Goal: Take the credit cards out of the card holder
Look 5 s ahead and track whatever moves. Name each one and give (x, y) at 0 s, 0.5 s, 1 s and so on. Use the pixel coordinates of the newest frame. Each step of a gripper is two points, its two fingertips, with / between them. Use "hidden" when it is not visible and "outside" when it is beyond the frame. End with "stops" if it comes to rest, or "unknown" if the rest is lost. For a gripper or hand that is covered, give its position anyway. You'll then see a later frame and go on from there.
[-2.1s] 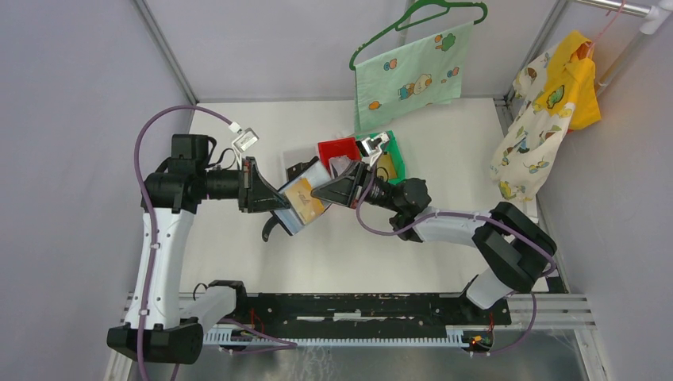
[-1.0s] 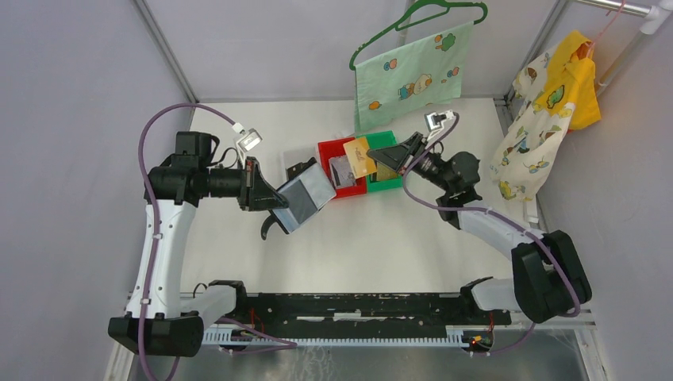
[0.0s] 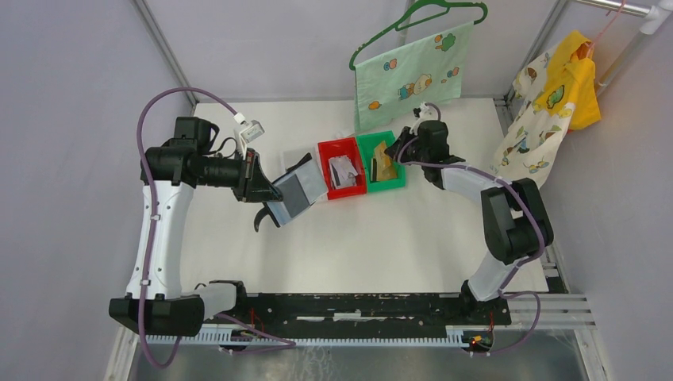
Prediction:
black card holder with clear sleeves: (294, 190) (298, 190) (303, 190) (305, 191) (304, 191) (304, 189) (298, 188) (292, 187) (292, 193) (294, 201) (286, 207)
robot's left gripper: (281, 195)/(282, 196) (282, 194)/(283, 195) (285, 195)/(286, 197) (287, 195)/(287, 197) (287, 195)/(288, 196) (287, 194)/(287, 196) (287, 194)/(287, 196) (285, 194)/(288, 215) (281, 186)/(286, 205) (279, 179)/(286, 206) (286, 196)/(287, 206)
robot's right gripper: (387, 151)/(387, 151) (383, 155)/(391, 157) (373, 129)/(397, 124) (338, 182)/(346, 166) (324, 192)/(326, 180) (324, 187)/(333, 178) (324, 185)/(323, 184) (302, 172)/(302, 172) (311, 197)/(311, 197) (306, 193)/(306, 193) (291, 203)/(291, 203)

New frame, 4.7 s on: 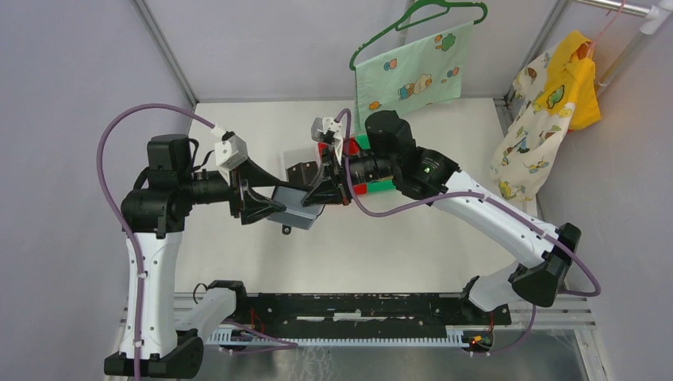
black card holder with clear sleeves: (296, 205) (282, 207) (283, 202) (282, 195) (281, 194) (282, 196) (282, 188) (283, 180) (283, 178) (284, 181) (285, 183)
robot's left gripper: (280, 182)/(286, 205) (288, 207)/(288, 207) (288, 203)/(288, 203) (287, 191)/(287, 191) (287, 192)/(287, 192) (288, 189)/(288, 192) (289, 186)/(289, 186) (289, 170)/(289, 170) stops
robot's right gripper: (302, 201)/(302, 201) (287, 204)/(287, 202) (312, 208)/(311, 189) (310, 202)/(306, 187) (299, 190)/(298, 187) (295, 187)/(295, 187) (305, 199)/(304, 190) (312, 208)/(309, 189) (309, 205)/(310, 179) (315, 216)/(309, 195) (314, 214)/(311, 202)

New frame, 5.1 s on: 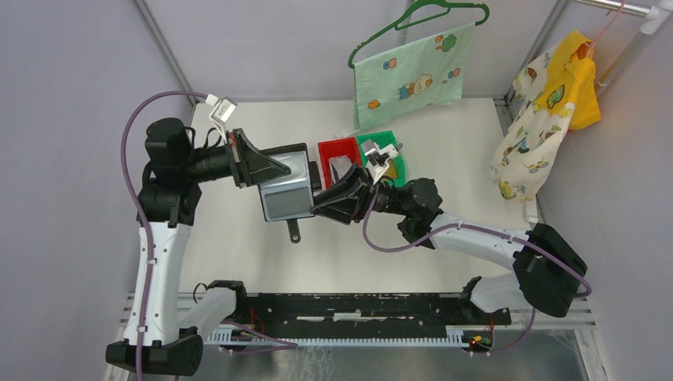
robot's left gripper: (290, 168)/(290, 168) (289, 167)/(289, 167) (288, 166)/(288, 166) (287, 167)/(287, 167) (285, 172)/(288, 179) (283, 179)/(283, 179) (284, 162)/(284, 162) (289, 170)/(289, 170) (291, 184)/(291, 184) (292, 190)/(292, 190) (291, 189)/(291, 193)
robot's right gripper: (311, 210)/(309, 202) (305, 205)/(305, 201) (302, 199)/(302, 196) (297, 198)/(297, 196) (302, 192)/(302, 191) (302, 193)/(302, 192) (307, 192)/(306, 191) (307, 198)/(307, 197) (309, 187)/(309, 173) (294, 200)/(291, 190) (291, 193)/(291, 192)

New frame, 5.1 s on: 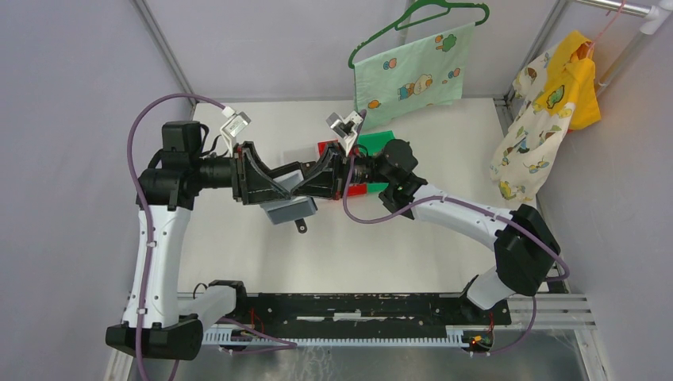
black card holder with clear sleeves: (286, 195) (293, 184) (294, 184) (294, 192) (293, 191) (290, 193) (288, 191) (289, 183) (288, 177) stops
robot's left gripper: (291, 189)/(291, 195) (288, 193)/(289, 208) (287, 193)/(289, 202) (289, 195)/(289, 195) (289, 191)/(290, 197) (290, 197)/(290, 203) (290, 202)/(290, 203) (291, 187)/(291, 188) (290, 178)/(291, 179) (291, 176)/(291, 176) (290, 182)/(291, 182)
robot's right gripper: (291, 192)/(291, 191) (309, 171)/(309, 171) (303, 185)/(303, 185) (303, 189)/(298, 180) (300, 188)/(300, 188) (294, 189)/(294, 189) (292, 187)/(292, 187) (306, 206)/(301, 194) (313, 207)/(310, 201) (312, 199)/(307, 181) (294, 171)/(293, 170)

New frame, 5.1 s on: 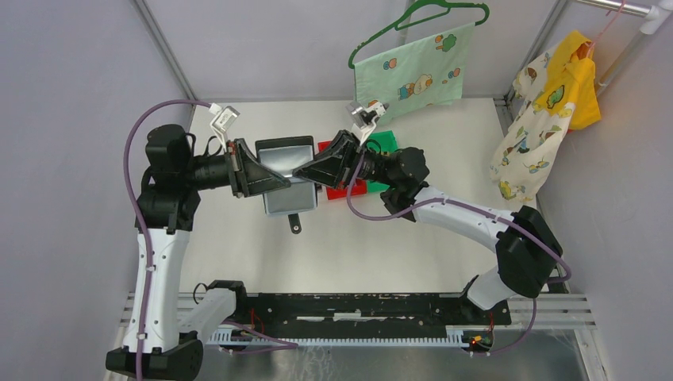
robot's right gripper: (293, 170)/(293, 170) (294, 170)/(294, 170) (294, 171)/(294, 171) (294, 173)/(294, 173) (290, 182)/(290, 182) (291, 181)/(291, 181) (291, 180)/(291, 180) (316, 205)/(309, 185) (321, 209)/(315, 189) (318, 203)/(312, 184) (317, 196)/(310, 182)

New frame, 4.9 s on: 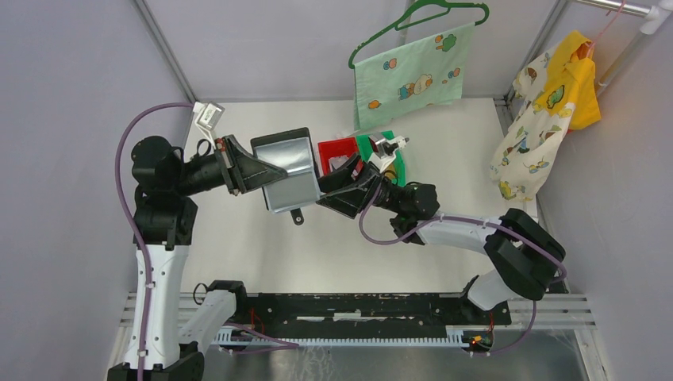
black card holder with clear sleeves: (286, 170) (286, 174) (284, 185) (281, 190) (280, 196) (285, 190) (275, 184) (271, 185) (267, 187) (269, 187) (266, 192)
robot's left gripper: (288, 172)/(288, 172) (287, 175)/(287, 175) (286, 187)/(286, 187) (285, 185)/(286, 188) (265, 170)/(280, 195) (258, 178)/(275, 207) (261, 190)/(275, 217) (262, 195)/(273, 219) (259, 192)/(270, 212) (256, 189)/(265, 206) (257, 192)/(267, 212)
robot's right gripper: (317, 197)/(310, 183) (316, 196)/(307, 183) (304, 191)/(298, 184) (285, 193)/(281, 190) (281, 194)/(281, 194) (291, 190)/(292, 189) (280, 182)/(282, 181) (278, 184)/(280, 184) (272, 188)/(273, 187) (271, 187)/(273, 186) (268, 199)/(269, 198)

